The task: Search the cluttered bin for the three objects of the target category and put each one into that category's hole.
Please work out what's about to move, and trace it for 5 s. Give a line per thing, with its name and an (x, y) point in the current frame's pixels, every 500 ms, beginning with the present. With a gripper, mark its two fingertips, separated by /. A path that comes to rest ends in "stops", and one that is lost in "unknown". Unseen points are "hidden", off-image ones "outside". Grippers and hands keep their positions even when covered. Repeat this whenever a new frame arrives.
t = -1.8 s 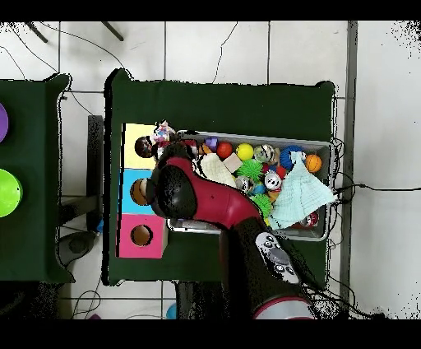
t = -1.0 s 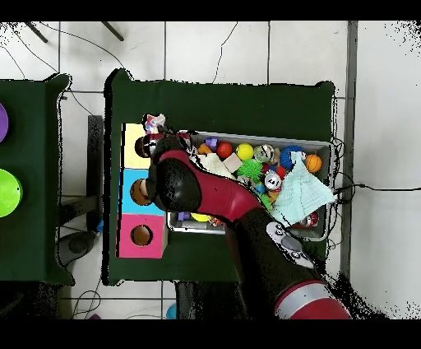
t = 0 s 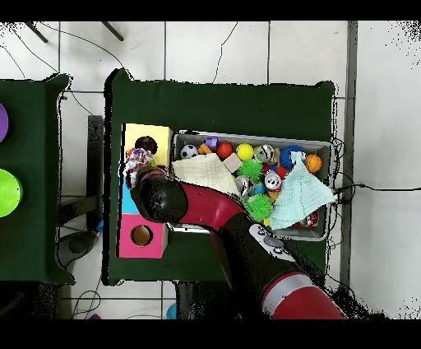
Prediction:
white cloth with colorful print: (139, 160) (141, 150) (142, 141) (143, 140) (143, 143) (142, 138) (144, 128) (144, 129) (144, 137) (143, 144) (144, 143)
gripper: (141, 167)/(141, 167) (143, 158)/(143, 158) (145, 149)/(145, 149) (147, 152)/(147, 152) (148, 153)/(148, 153) (150, 145)/(150, 145) (152, 136)/(152, 136) (152, 137)/(152, 137) (150, 156)/(150, 156) (152, 160)/(152, 160) (151, 159)/(156, 158)

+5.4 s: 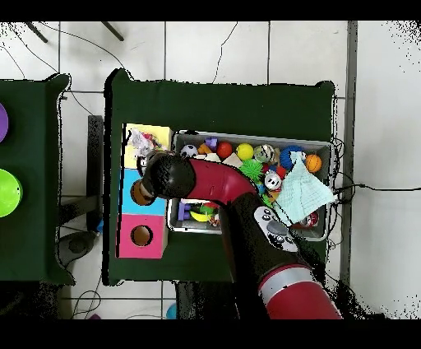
gripper: (147, 159)/(160, 156) (149, 161)/(163, 157) (147, 182)/(161, 178) (148, 169)/(163, 165) (156, 136)/(171, 133) (144, 137)/(159, 134) (144, 142)/(147, 141) (143, 142)/(143, 142) (137, 143)/(137, 143) (145, 146)/(145, 146) (153, 142)/(153, 142)

